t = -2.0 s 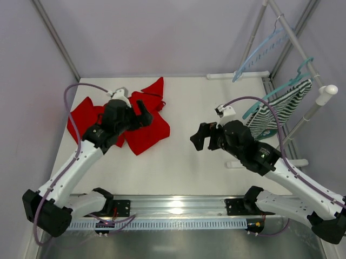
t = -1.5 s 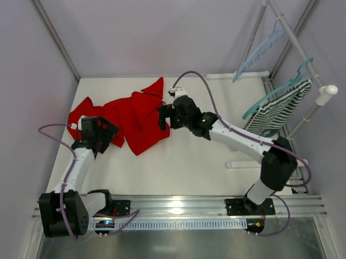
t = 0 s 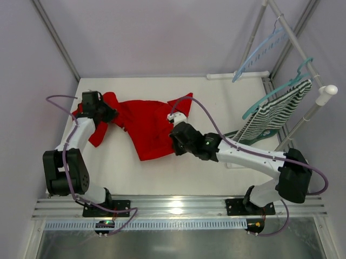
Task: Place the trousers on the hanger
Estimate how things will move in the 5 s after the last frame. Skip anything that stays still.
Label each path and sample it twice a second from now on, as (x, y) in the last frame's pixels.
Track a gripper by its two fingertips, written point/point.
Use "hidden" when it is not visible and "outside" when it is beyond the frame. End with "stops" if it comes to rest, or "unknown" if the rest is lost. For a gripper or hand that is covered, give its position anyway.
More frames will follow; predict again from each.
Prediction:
red trousers: (138, 123) (129, 123) (123, 123) stops
robot's left gripper: (118, 113)/(118, 113) (103, 124)/(114, 113) (123, 146)/(135, 137) (124, 141)/(137, 132) (123, 139)/(135, 130) (124, 139)/(136, 130) (124, 139)/(137, 131) (125, 140)/(137, 132) (125, 143)/(137, 135) (125, 144)/(137, 136) (130, 144)/(141, 134)
robot's right gripper: (173, 146)/(173, 146) (132, 133)/(139, 129) (182, 118)/(192, 121) (183, 122)/(193, 127) (186, 123)/(186, 123) (186, 115)/(190, 116) (189, 121)/(196, 124) (192, 118)/(192, 118) (155, 90)/(155, 90) (125, 102)/(128, 103) (148, 110)/(155, 112)

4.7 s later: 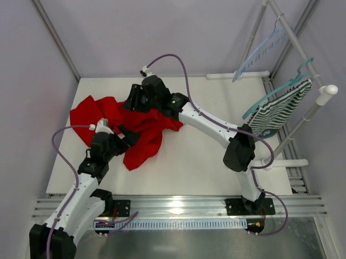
red trousers: (124, 124) (125, 123) (125, 122) (125, 122) (127, 122) (131, 121) (135, 119) (133, 115) (127, 113) (122, 111) (139, 113)
green and white striped garment on teal hanger: (275, 112) (272, 114) (270, 115) (270, 115) (271, 115) (270, 115) (270, 116) (270, 116) (269, 116) (269, 116) (274, 121)
robot's left gripper: (127, 143)/(139, 134) (132, 143)/(142, 132) (144, 127)/(153, 115) (150, 125)/(158, 116) (136, 113)/(136, 113) (121, 119)/(121, 119) (88, 100)/(88, 100) (63, 97)/(63, 97) (57, 98)/(57, 98) (47, 90)/(47, 89) (18, 89)/(18, 89)
robot's right gripper: (124, 107)/(131, 108) (177, 108)/(184, 113) (178, 117)/(184, 124) (177, 121)/(183, 128) (173, 123)/(180, 131) (175, 126)/(175, 126) (210, 100)/(210, 100) (217, 118)/(217, 118) (214, 129)/(214, 129) (227, 97)/(227, 97) (248, 82)/(248, 82)

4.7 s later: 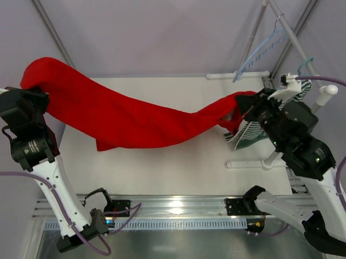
red trousers: (118, 110) (150, 114) (161, 128) (167, 121) (172, 110) (175, 106) (175, 106) (175, 106) (174, 108) (172, 112) (172, 113)
green and white striped garment on teal hanger: (269, 117) (277, 124) (275, 118) stops
robot's left gripper: (37, 88)/(37, 87) (24, 84)/(24, 84) (79, 102)/(79, 102) (77, 85)/(77, 84) (84, 84)/(88, 77) (119, 109)/(131, 102) (144, 128)/(156, 125) (150, 128)/(152, 127) (138, 121)/(138, 121) (136, 126)/(137, 126) (137, 136)/(137, 136)
robot's right gripper: (239, 95)/(239, 95) (227, 62)/(227, 62) (196, 88)/(196, 88) (212, 64)/(212, 64) (208, 66)/(217, 68) (181, 96)/(191, 96) (189, 129)/(198, 128) (193, 135)/(202, 135) (199, 132)/(208, 132) (199, 131)/(208, 132) (182, 113)/(192, 113)

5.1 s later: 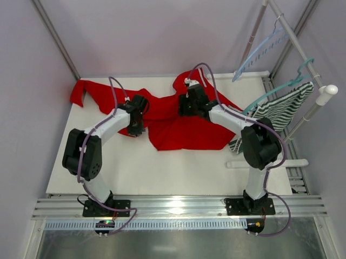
red trousers: (172, 113) (172, 113) (171, 114) (169, 116) (166, 118) stops
robot's left gripper: (137, 135)/(137, 135) (132, 133)/(132, 133) (101, 124)/(101, 124) (69, 115)/(69, 115) (53, 123)/(54, 123) (56, 134)/(56, 134) (64, 132)/(64, 132) (67, 134)/(68, 134) (68, 134)/(68, 134) (56, 143)/(56, 143) (48, 148)/(48, 148)
robot's right gripper: (179, 113)/(188, 112) (183, 117)/(183, 117) (187, 113)/(187, 113) (191, 113)/(191, 113) (193, 111)/(193, 111) (191, 112)/(195, 112) (161, 135)/(166, 128) (148, 165)/(149, 154) (149, 162)/(149, 158) (154, 151)/(154, 151) (148, 129)/(148, 129)

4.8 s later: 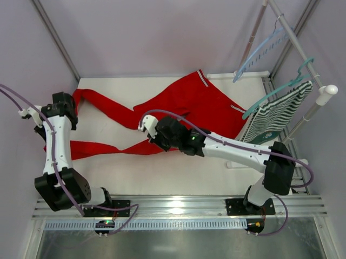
red trousers: (168, 118) (158, 124) (156, 126) (156, 126) (155, 126) (155, 126) (154, 128) (160, 131) stops
green and white striped garment on teal hanger: (273, 114) (274, 114) (274, 114) (272, 116) (273, 116) (275, 115) (276, 114) (284, 109) stops
robot's left gripper: (49, 147)/(49, 147) (56, 146)/(56, 146) (57, 135)/(70, 126) (102, 126)/(119, 116) (108, 98)/(124, 89) (110, 119)/(125, 110) (109, 115)/(123, 106) (103, 110)/(116, 100) (103, 114)/(108, 110) (101, 134)/(104, 131) (91, 116)/(99, 107)
robot's right gripper: (156, 140)/(156, 140) (149, 128)/(149, 128) (149, 128)/(154, 124) (176, 125)/(189, 123) (176, 87)/(188, 87) (182, 102)/(193, 101) (197, 109)/(197, 109) (211, 110)/(211, 110) stops

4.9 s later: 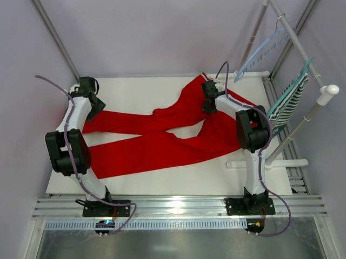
red trousers: (159, 133) (160, 133) (160, 132) (160, 132) (161, 130) (161, 128) (161, 128) (161, 128) (160, 127) (157, 125) (153, 121)
green and white striped garment on teal hanger: (285, 107) (285, 106) (285, 107) (284, 108) (283, 108) (283, 109) (279, 111) (279, 111) (279, 111) (277, 111) (276, 113)
robot's left gripper: (92, 120)/(100, 111) (99, 125)/(106, 118) (102, 131)/(109, 124) (95, 115)/(103, 107) (101, 119)/(109, 113) (105, 112)/(113, 104) (95, 122)/(106, 113) (99, 164)/(108, 154) (109, 164)/(110, 162) (91, 159)/(91, 159) (81, 142)/(87, 134)
robot's right gripper: (209, 111)/(209, 111) (194, 104)/(203, 105) (188, 101)/(193, 100) (201, 92)/(201, 92) (211, 81)/(211, 81) (206, 82)/(210, 84) (186, 94)/(195, 94) (182, 114)/(192, 113) (189, 119)/(198, 117) (193, 123)/(203, 121) (204, 124)/(215, 125)

